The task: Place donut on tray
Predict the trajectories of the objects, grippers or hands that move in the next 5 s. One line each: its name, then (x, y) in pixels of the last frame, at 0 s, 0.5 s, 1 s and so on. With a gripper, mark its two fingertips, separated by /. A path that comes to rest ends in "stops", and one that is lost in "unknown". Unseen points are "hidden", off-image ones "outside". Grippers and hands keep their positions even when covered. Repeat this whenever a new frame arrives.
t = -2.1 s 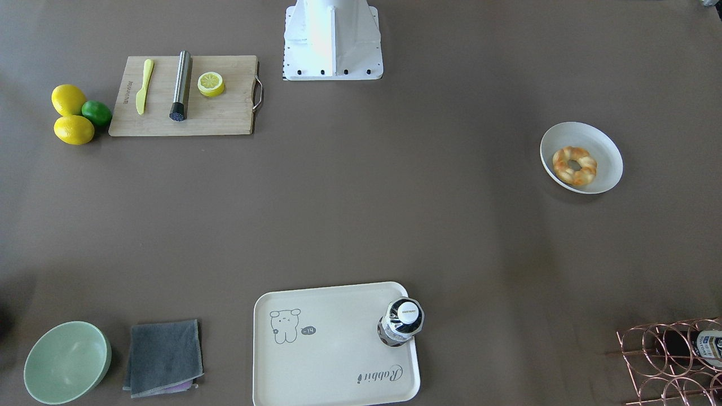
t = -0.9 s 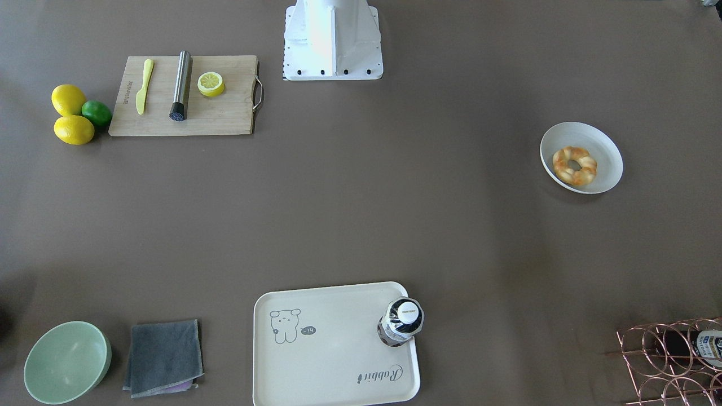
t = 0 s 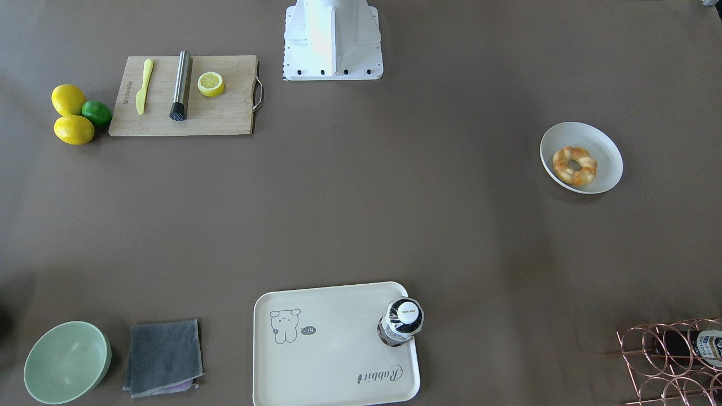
robot's left gripper: outside outside outside outside outside outside outside (695, 171)/(660, 167) (656, 171)/(625, 164) (637, 174)/(608, 167) (630, 177)/(607, 171)

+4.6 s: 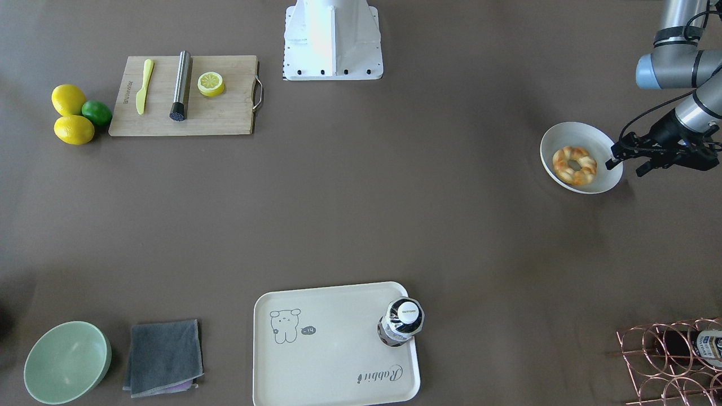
white bowl: (581, 158) (578, 163) (575, 167) (569, 162) (556, 164) (525, 186) (488, 202) (422, 193) (359, 183) (329, 175) (316, 167)
golden ring donut: (574, 166) (571, 169) (568, 171) (561, 166) (548, 169) (518, 193) (482, 212) (418, 204) (357, 195) (328, 187) (315, 179)
robot's left gripper: (636, 174)/(608, 168) (626, 177)/(607, 173) (613, 177)/(605, 175) (602, 169)/(600, 168) (599, 165)/(598, 165) (580, 185)/(578, 185) (533, 198)/(532, 198) (450, 185)/(449, 185) (406, 172)/(404, 172) (376, 162)/(374, 162) (363, 155)/(361, 155)
robot's right gripper: outside outside outside outside outside outside (19, 205)/outside (114, 204)/(75, 206) (210, 178)/(170, 180) (280, 155)/(240, 155) (295, 146)/(256, 146)

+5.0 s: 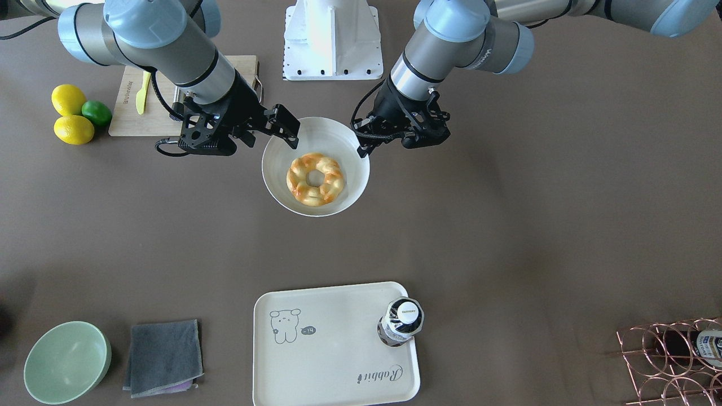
white bowl: (316, 167) (316, 165) (316, 162) (316, 162) (317, 162) (318, 162) (319, 162) (319, 163) (318, 166) (314, 170) (297, 201)
golden ring donut: (315, 179) (315, 177) (316, 176) (317, 176) (318, 177) (319, 178) (320, 178) (321, 180) (321, 183) (318, 188) (298, 218)
robot's left gripper: (362, 155)/(361, 155) (361, 152)/(359, 152) (361, 150)/(360, 150) (364, 152)/(363, 152) (364, 152)/(362, 152) (367, 153)/(365, 153) (366, 152)/(364, 152) (365, 152)/(363, 152) (373, 150)/(356, 152) (387, 146)/(352, 149) (426, 152)/(391, 157)
robot's right gripper: (295, 146)/(256, 146) (291, 152)/(260, 151) (278, 155)/(273, 155) (276, 156)/(271, 156) (287, 156)/(258, 155) (287, 156)/(255, 155) (280, 158)/(265, 157) (273, 159)/(271, 159) (272, 160)/(271, 159) (270, 163)/(268, 163) (270, 167)/(268, 167)

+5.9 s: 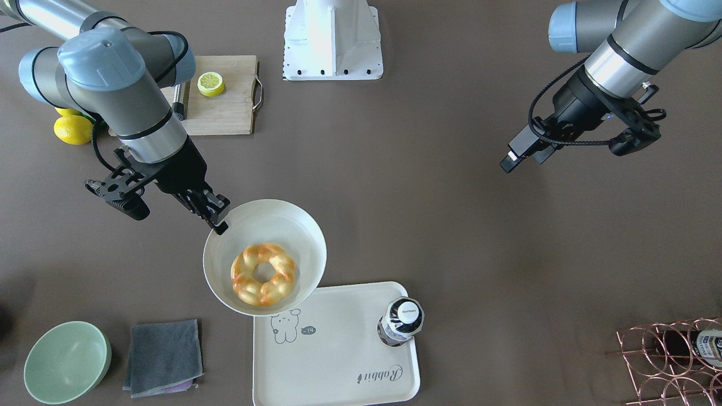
white bowl: (265, 258) (288, 304) (311, 350) (316, 353) stops
golden ring donut: (263, 274) (286, 321) (309, 368) (314, 371) stops
robot's left gripper: (534, 162)/(504, 169) (546, 169)/(516, 177) (557, 181)/(526, 189) (562, 185)/(530, 192) (564, 185)/(532, 192) (571, 179)/(540, 186) (582, 181)/(551, 188) (637, 190)/(601, 193) outside/(698, 178) outside outside
robot's right gripper: (227, 230)/(226, 229) (249, 294)/(248, 293) (277, 324)/(275, 323) (281, 328)/(279, 326) (278, 331)/(255, 317) (191, 286)/(154, 270) (89, 229)/(36, 220) outside outside outside outside

